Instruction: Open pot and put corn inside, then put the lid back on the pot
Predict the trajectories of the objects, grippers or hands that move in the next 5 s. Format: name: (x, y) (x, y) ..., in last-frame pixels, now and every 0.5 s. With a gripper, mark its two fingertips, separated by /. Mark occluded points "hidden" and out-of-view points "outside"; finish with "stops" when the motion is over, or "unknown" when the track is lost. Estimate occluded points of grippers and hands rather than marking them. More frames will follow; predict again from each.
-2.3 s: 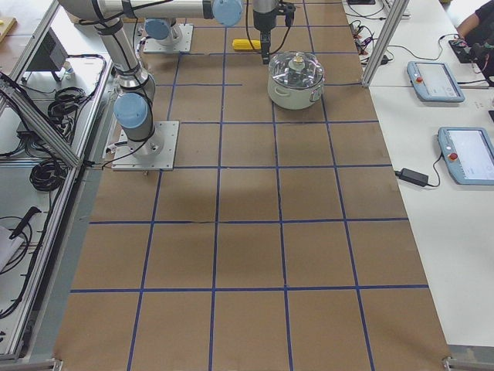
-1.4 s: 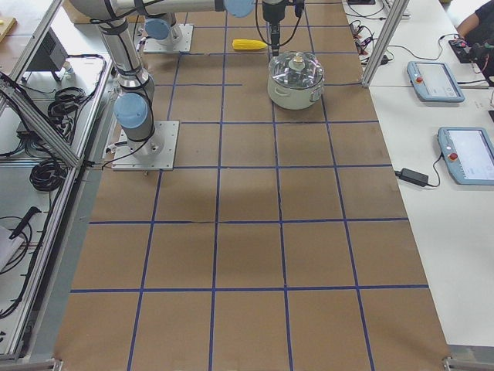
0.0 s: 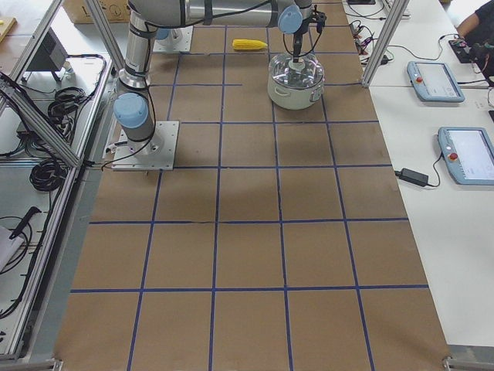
glass pot lid: (296, 69) (296, 69) (296, 69) (295, 66) (292, 62) (289, 57) (276, 59) (264, 60) (258, 61) stops
robot's left gripper: outside outside outside outside outside outside outside (257, 4)/(256, 13) (249, 24)/(248, 33) (248, 38)/(246, 47) (248, 42)/(246, 49)
robot's right gripper: (296, 49)/(296, 62) (298, 53)/(298, 66) (300, 57)/(299, 70) (299, 60)/(299, 70) (298, 59)/(298, 66) (293, 48)/(292, 56) (282, 40)/(281, 48) (267, 48)/(266, 56) (263, 50)/(261, 59) stops

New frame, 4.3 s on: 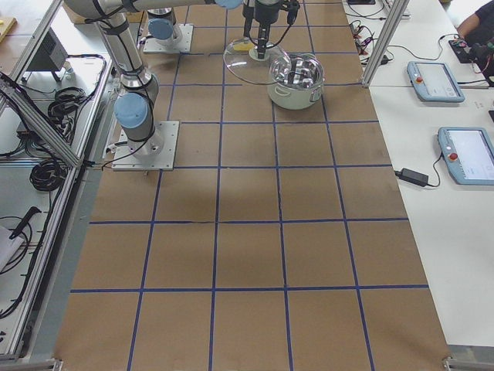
glass pot lid: (257, 61) (257, 61) (257, 61) (257, 62) (258, 65) (259, 69) (260, 71) (260, 72) (263, 69) (269, 61) (277, 60)
yellow corn cob: (249, 45) (250, 45) (253, 43) (263, 39) (280, 43) (296, 46) (299, 56) (296, 72) (295, 79) stops
robot's left gripper: (247, 32)/(246, 41) (247, 40)/(246, 49) (248, 44)/(247, 48) (259, 34)/(258, 38) (276, 28)/(276, 31) (295, 44)/(296, 46) (296, 58)/(297, 61) (294, 62)/(296, 68) (294, 46)/(298, 56) (289, 9)/(289, 19) outside
robot's right gripper: (263, 50)/(261, 59) (262, 50)/(261, 59) (262, 50)/(261, 59) (263, 51)/(261, 59) (264, 56)/(263, 65) (265, 58)/(264, 67) (266, 59)/(265, 68) (266, 61)/(265, 71) (264, 61)/(263, 71) (270, 52)/(269, 60) (283, 47)/(284, 55)

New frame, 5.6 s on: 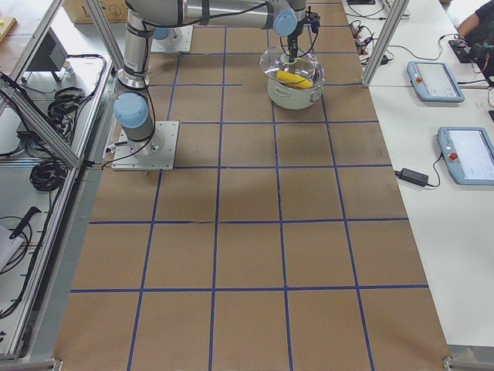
robot's right gripper: (290, 55)/(291, 63) (291, 58)/(293, 65) (293, 59)/(294, 66) (295, 60)/(296, 67) (295, 60)/(296, 67) (296, 60)/(297, 67) (297, 60)/(298, 67) (297, 61)/(299, 68) (298, 60)/(300, 68) (298, 58)/(300, 67) (302, 50)/(304, 60)

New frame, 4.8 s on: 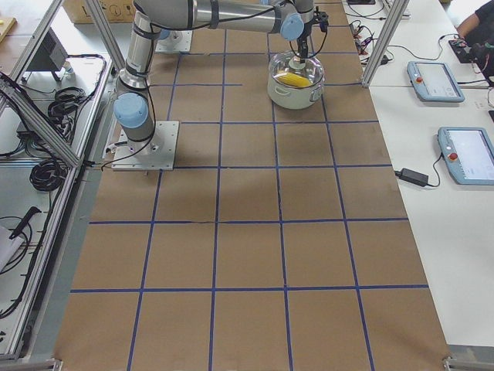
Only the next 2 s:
robot's right gripper: (301, 53)/(302, 63) (301, 43)/(303, 54) (294, 31)/(296, 44) (276, 44)/(277, 58) (266, 49)/(266, 64)

